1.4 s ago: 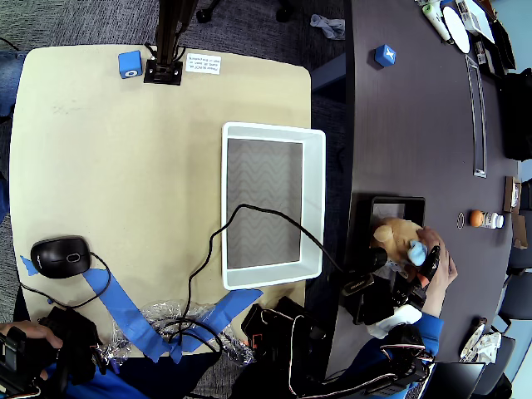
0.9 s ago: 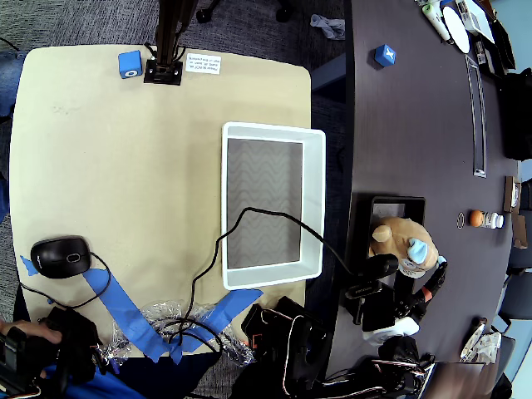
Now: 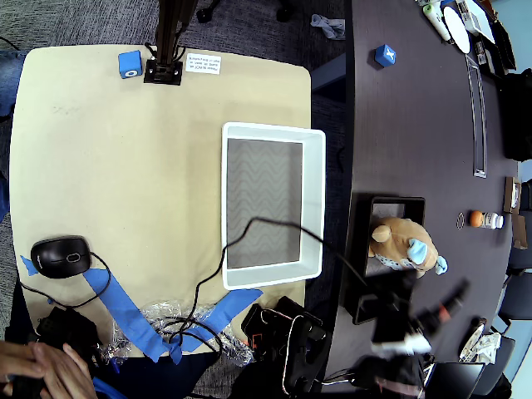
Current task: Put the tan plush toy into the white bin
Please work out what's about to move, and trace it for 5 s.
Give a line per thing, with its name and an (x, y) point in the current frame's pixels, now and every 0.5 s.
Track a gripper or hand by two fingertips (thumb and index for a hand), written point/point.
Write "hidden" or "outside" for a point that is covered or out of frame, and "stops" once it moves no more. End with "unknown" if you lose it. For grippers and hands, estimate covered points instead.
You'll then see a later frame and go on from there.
black robot gripper: (410, 273)/(465, 282) (420, 292)/(476, 310) (430, 311)/(486, 338) (435, 304)/(489, 330) (437, 280)/(486, 297) (426, 263)/(475, 269) (413, 252)/(462, 245) (402, 251)/(451, 230) (394, 257)/(442, 234) (392, 258)/(429, 237) (395, 256)/(411, 240)
human hand on the left: (8, 389)/(45, 372) (29, 392)/(62, 378) (50, 395)/(79, 384) (66, 395)/(92, 384) (79, 393)/(103, 380) (62, 377)/(101, 342) (48, 357)/(103, 299) (71, 331)/(136, 271) (73, 329)/(137, 273) (73, 329)/(133, 279) (71, 332)/(126, 286)
human hand on the right: (43, 392)/(35, 344) (63, 394)/(56, 358) (82, 396)/(76, 373) (96, 396)/(93, 374) (106, 394)/(108, 367) (108, 392)/(110, 347) (113, 391)/(113, 330) (137, 394)/(133, 341) (134, 395)/(136, 346) stops

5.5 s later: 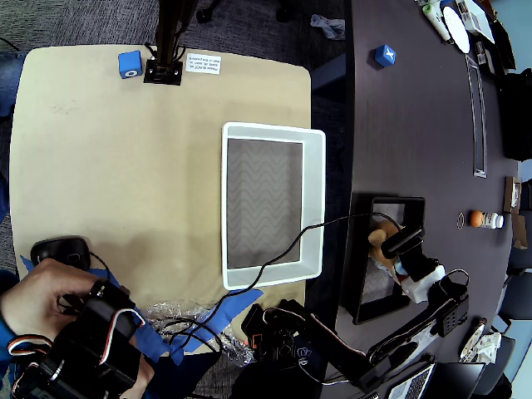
tan plush toy: (394, 246) (393, 251) (413, 249) (396, 237) (330, 228) (310, 217) (289, 207) (284, 202) (284, 200) stops
black robot gripper: (395, 256)/(407, 243) (395, 260)/(407, 247) (412, 258)/(425, 248) (403, 254)/(420, 248) (337, 251)/(354, 239) (314, 235)/(330, 224) (292, 219)/(307, 208) (288, 217)/(315, 196) (290, 220)/(332, 186) (291, 222)/(349, 175) (329, 244)/(401, 213)
human hand on the left: (60, 337)/(106, 289) (40, 362)/(91, 317) (17, 374)/(48, 349) (2, 366)/(10, 332) outside outside outside outside outside outside (7, 364)/(27, 334)
human hand on the right: (127, 395)/(131, 342) (112, 392)/(108, 328) (50, 389)/(42, 339) (10, 368)/(3, 322) (2, 353)/(0, 313) (2, 333)/(0, 292) (2, 313)/(1, 271) (3, 320)/(1, 277) (3, 334)/(1, 290) (4, 347)/(2, 303) (18, 359)/(16, 315)

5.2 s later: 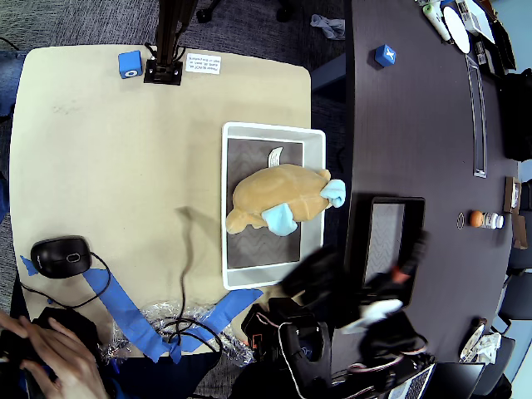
black robot gripper: (347, 254)/(425, 233) (388, 268)/(464, 277) (392, 270)/(467, 281) stops
human hand on the left: (7, 364)/(27, 334) (8, 359)/(44, 351) (8, 360)/(43, 347) (8, 360)/(39, 341) stops
human hand on the right: (25, 363)/(22, 319) (42, 372)/(38, 330) stops

